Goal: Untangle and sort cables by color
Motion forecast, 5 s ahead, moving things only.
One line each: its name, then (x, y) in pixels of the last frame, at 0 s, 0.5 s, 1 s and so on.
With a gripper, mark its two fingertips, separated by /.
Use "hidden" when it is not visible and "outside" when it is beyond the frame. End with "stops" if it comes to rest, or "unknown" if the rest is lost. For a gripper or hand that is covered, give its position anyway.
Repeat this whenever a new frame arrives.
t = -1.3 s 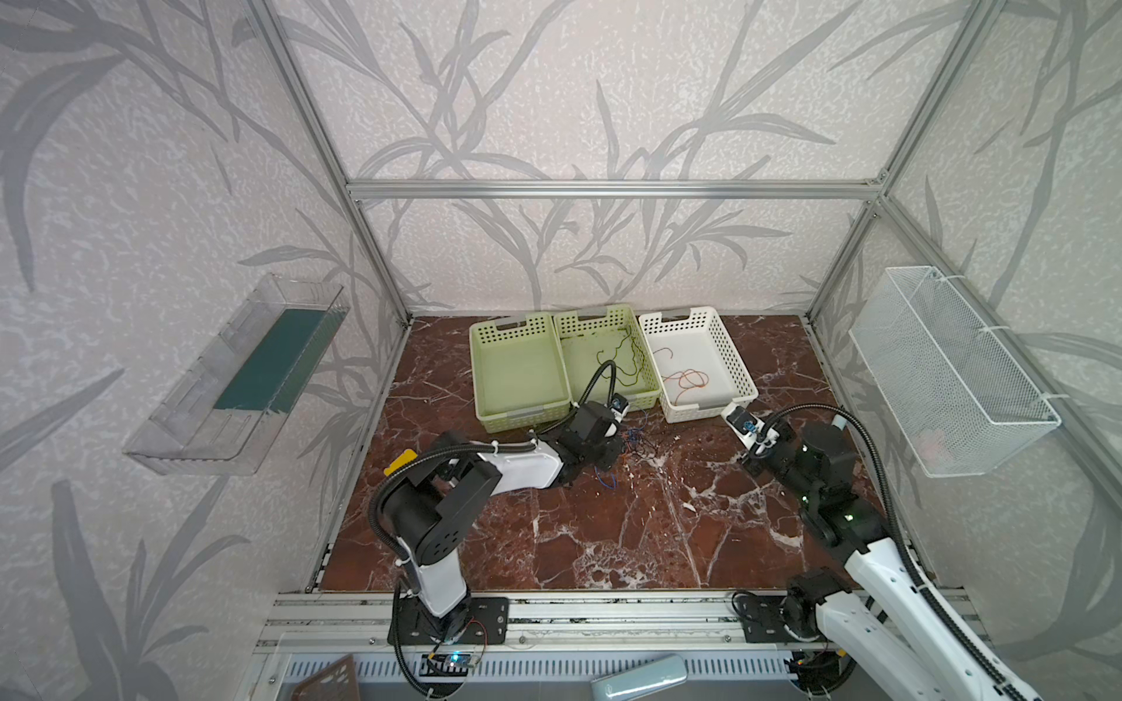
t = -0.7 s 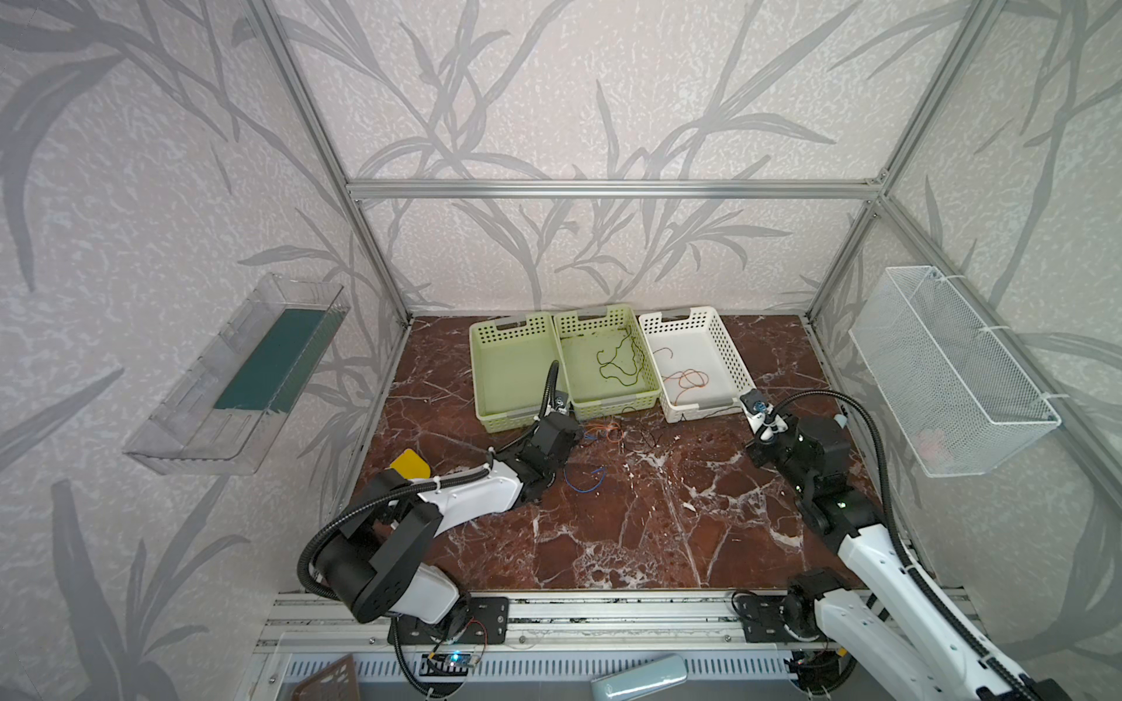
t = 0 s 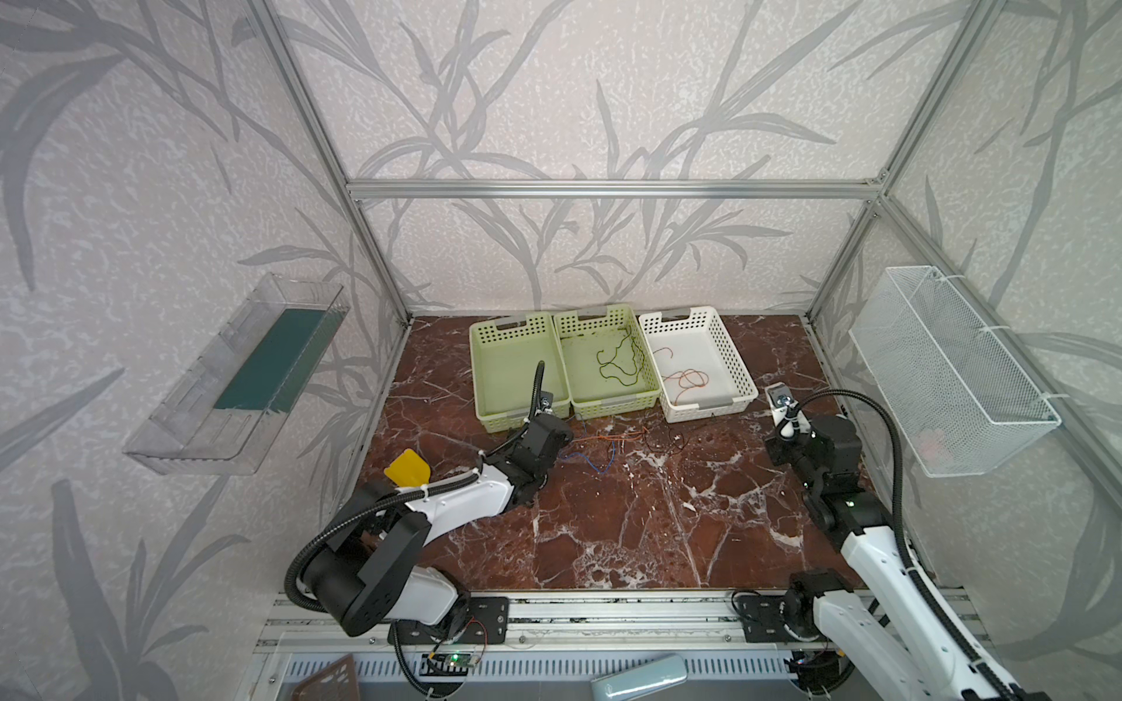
black cable: (631, 442) (635, 445) (639, 448) (643, 450) (652, 440) (658, 435) (661, 431) (666, 425) (661, 416) (632, 406) (585, 394)
blue cable: (593, 459) (596, 459) (599, 459) (601, 459) stops
orange cable: (601, 440) hidden hidden hidden (622, 447) (622, 447) (622, 447) (626, 442) (630, 436) (632, 429) (619, 430)
robot's left gripper: (530, 428)/(530, 429) (574, 425)/(594, 439) (651, 408)/(666, 431) (675, 431)/(682, 444) (675, 421)/(675, 421) (674, 405)/(675, 406) (672, 404)/(672, 404) (643, 403)/(643, 404) (629, 408)/(629, 409) (591, 398)/(592, 399) (552, 384)/(553, 384)
robot's right gripper: (775, 412)/(776, 412) (724, 422)/(724, 422) (708, 429)/(709, 428) (701, 428)/(701, 428) (698, 430)/(721, 407) (669, 445)/(683, 423) (669, 426)/(670, 425) (721, 411)/(722, 410) (758, 417)/(759, 417) (781, 424)/(782, 424) (780, 429)/(781, 429)

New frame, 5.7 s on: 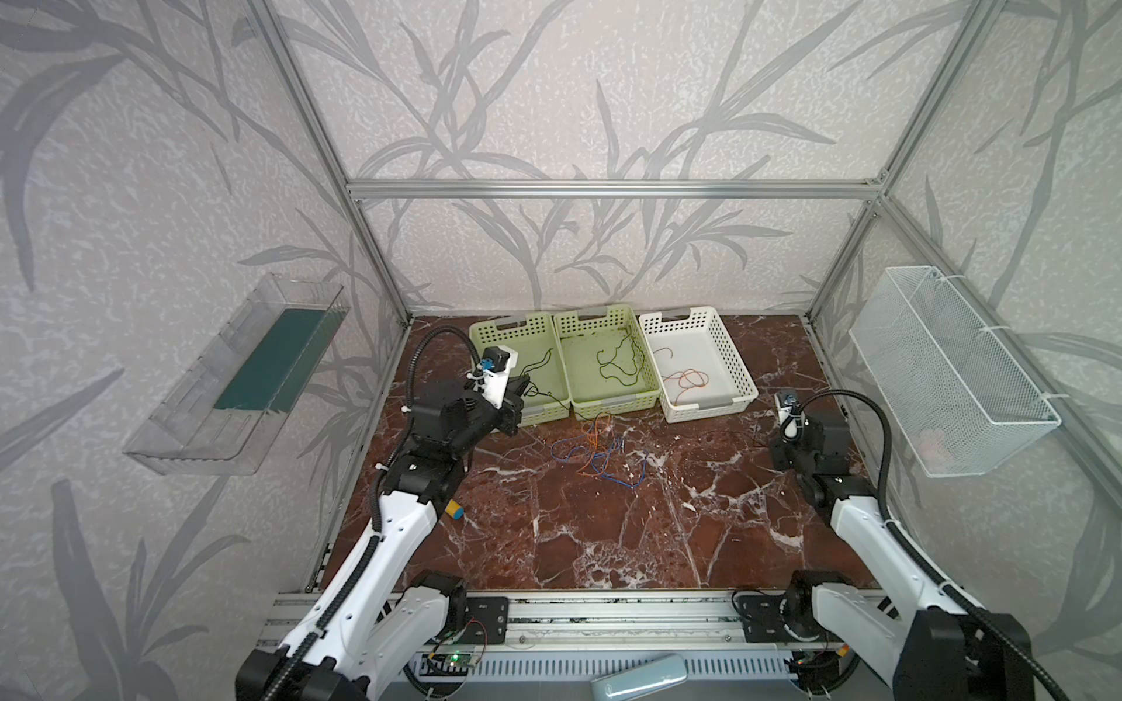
black cable: (542, 377) (698, 398) (680, 365) (679, 362) (677, 360) (667, 365) (651, 373) (635, 382) (610, 365) (586, 347) (570, 336)
orange cable: (598, 435) (600, 445) (601, 464) stops
robot's left gripper: (527, 378)/(527, 379) (576, 414)/(578, 416) (581, 394)/(609, 431) (638, 382)/(663, 412) (670, 399)/(670, 400) (654, 346)/(654, 346) (649, 334)/(649, 335) (659, 341)/(660, 342) (660, 329)/(660, 329) (611, 261)/(612, 262) (533, 240)/(534, 240)
robot's right gripper: (786, 430)/(787, 430) (753, 385)/(754, 385) (711, 346)/(712, 345) (694, 343)/(695, 342) (705, 340)/(706, 339) (719, 398)/(727, 394) (665, 440)/(682, 418) (623, 443)/(644, 408) (618, 425)/(619, 425) stops

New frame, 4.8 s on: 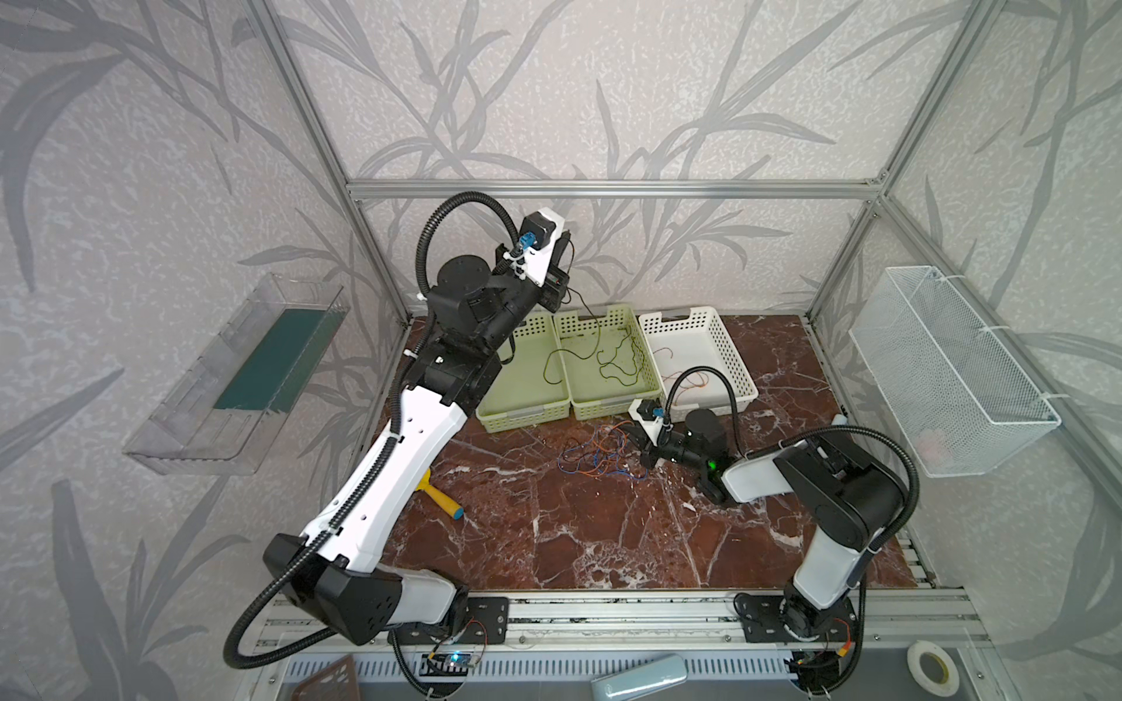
black cable: (572, 336) (569, 336) (572, 335) (610, 343) (611, 357) stops
black cable: (617, 436) (617, 436) (617, 436) (617, 436) (617, 436) (620, 430) (626, 422) stops
robot's left gripper: (565, 234)/(565, 235) (513, 277)/(514, 278) (555, 260)/(555, 260) (587, 288)/(588, 289) (601, 307)/(619, 315) (578, 315)/(595, 324) (605, 392)/(617, 401) (616, 408)/(625, 419) (622, 400)/(629, 411) (627, 402)/(632, 411) (630, 406)/(634, 414)
robot's right gripper: (616, 427)/(616, 426) (619, 427)/(620, 426) (622, 436)/(623, 435) (626, 441)/(626, 441) (627, 440)/(628, 440) (632, 433)/(633, 433) (636, 422)/(637, 422) (634, 426)/(634, 425) (634, 422)/(634, 422) (638, 404)/(639, 403) (639, 397)/(639, 396)

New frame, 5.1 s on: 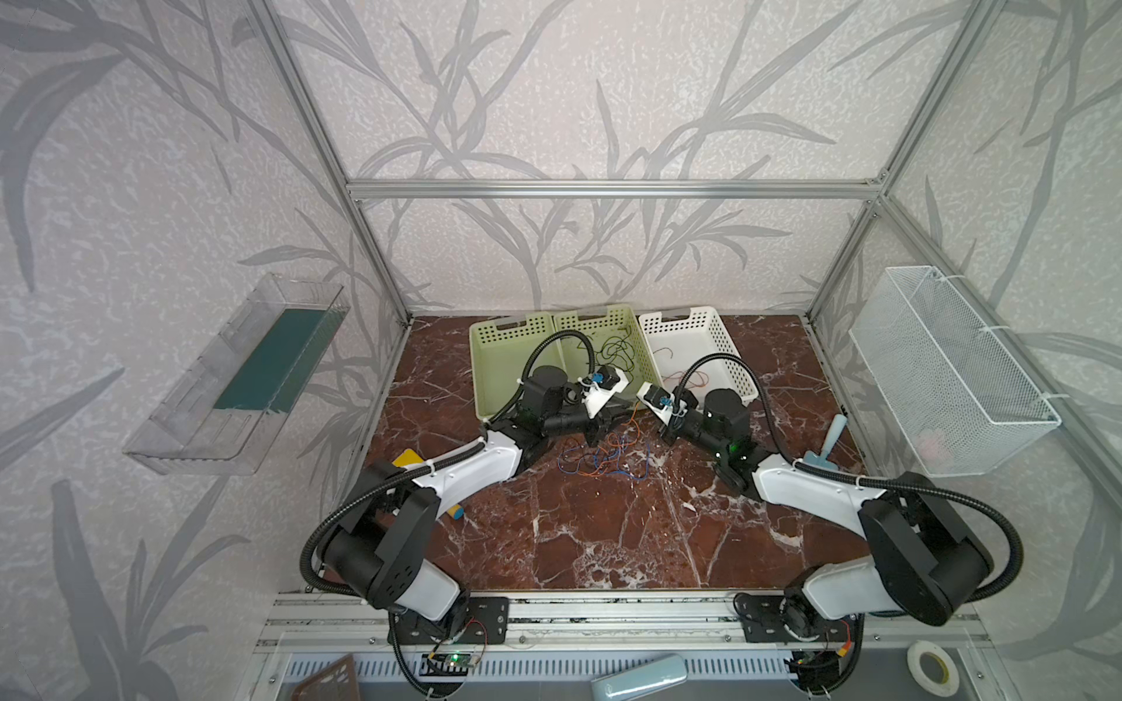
black cable: (631, 419) (631, 419) (638, 412) (642, 395) (645, 378) (649, 362) (652, 348) (654, 339) stops
robot's left gripper: (631, 406)/(635, 414) (638, 407)/(641, 414) (634, 400)/(634, 400) (638, 392)/(638, 393) (643, 367)/(644, 368) (656, 281)/(656, 281) (656, 239)/(657, 239) (660, 253)/(661, 254) stops
robot's right gripper: (639, 396)/(639, 396) (638, 397)/(638, 396) (649, 408)/(666, 388) (644, 437)/(658, 417) (638, 438)/(638, 437) (630, 459)/(631, 459) (632, 466)/(644, 457) (634, 441)/(653, 420) (635, 443)/(650, 419) (673, 458)/(687, 434) (643, 432)/(660, 412)

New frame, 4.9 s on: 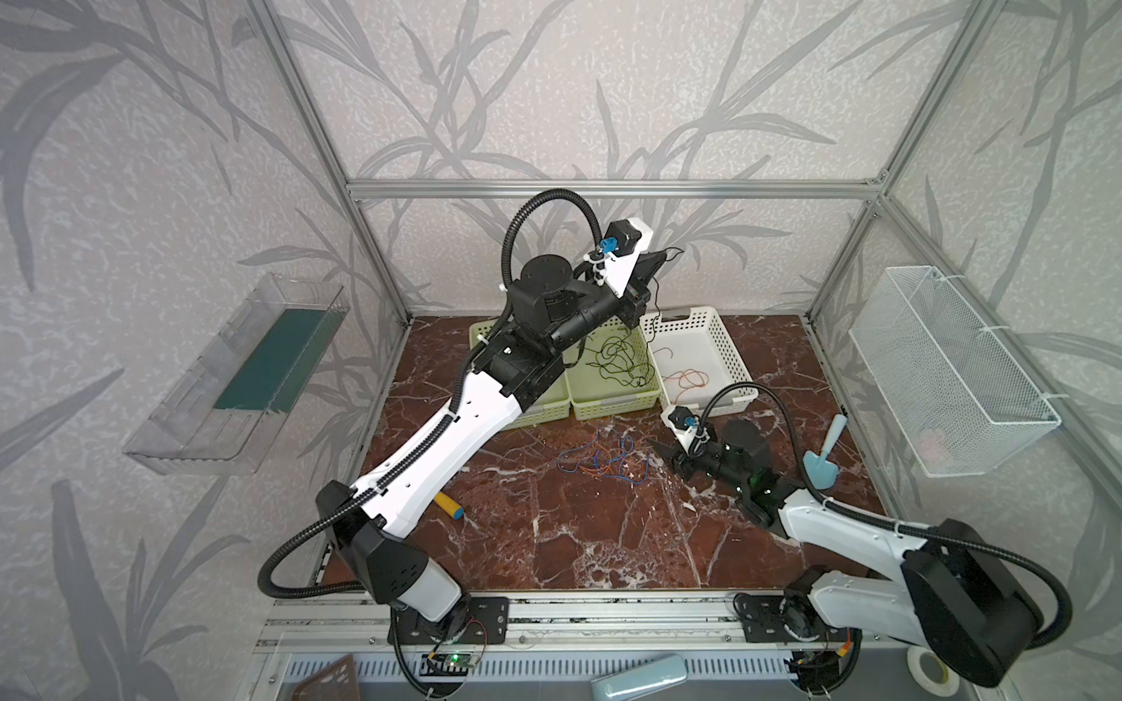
black cable: (659, 343) (667, 339) (670, 334) (657, 322) (636, 309) (620, 316) (623, 356) (629, 388) (638, 398) (646, 408) (655, 414)
robot's left gripper: (665, 256)/(666, 256) (682, 256)/(683, 257) (685, 257)/(686, 258) (669, 228)/(669, 228) (618, 204)/(619, 204) (579, 213)/(580, 213) (565, 296)/(565, 297) (573, 353)/(573, 353) (566, 365)/(593, 386) (633, 395)/(651, 426) (670, 417)/(684, 445)
robot's right gripper: (649, 439)/(666, 419) (632, 418)/(648, 400) (636, 401)/(639, 398) (639, 411)/(640, 410) (651, 413)/(651, 412) (666, 412)/(667, 412) (693, 416)/(694, 416) (708, 416)/(709, 415) (697, 417)/(697, 417) stops

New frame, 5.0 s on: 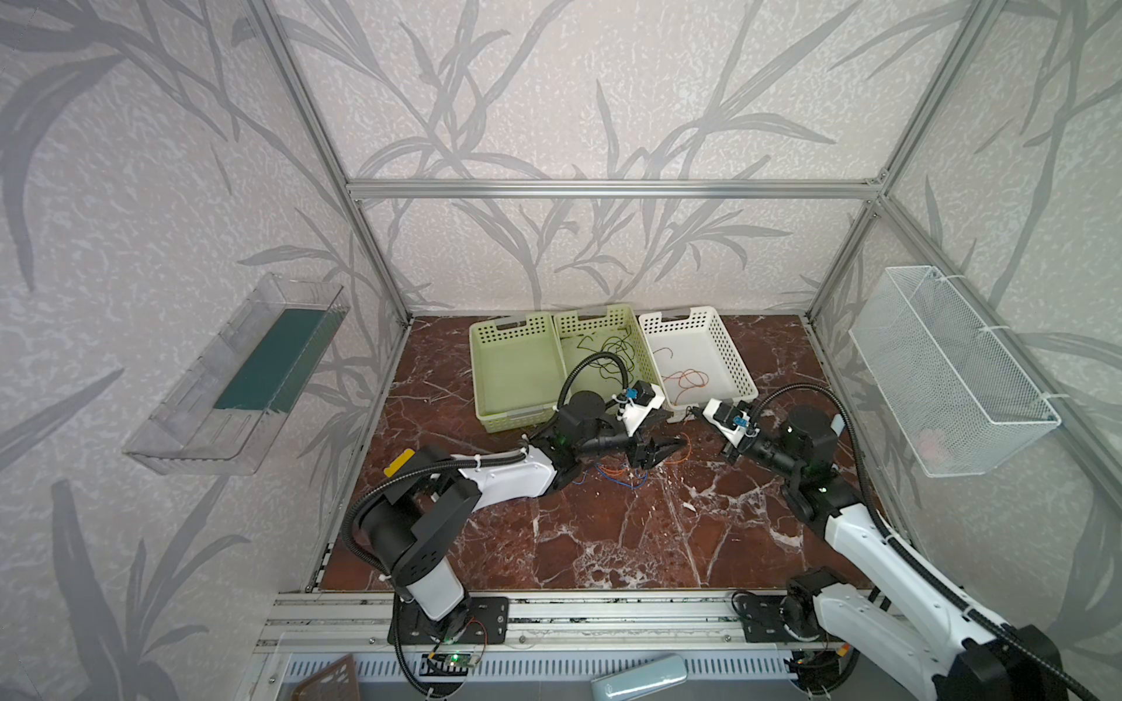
black cable: (656, 414) (666, 410) (668, 411) (668, 414) (666, 419) (664, 423) (663, 426) (662, 430) (659, 433) stops
robot's left gripper: (672, 416)/(685, 443) (676, 426)/(676, 427) (661, 430)/(661, 430) (654, 434)/(654, 435) (647, 437)/(647, 438) (653, 428)/(653, 429) (653, 424)/(653, 424) (648, 423)/(648, 423) (647, 426)/(648, 427) stops
robot's right gripper: (692, 411)/(692, 410) (701, 397)/(701, 396) (708, 392)/(709, 391) (711, 390)/(712, 390) (713, 391)/(713, 390) (676, 411)/(677, 411) (670, 425)/(681, 407) (698, 411)/(722, 392) (684, 413)/(706, 395) (673, 433)/(690, 417) (655, 422)/(671, 407)

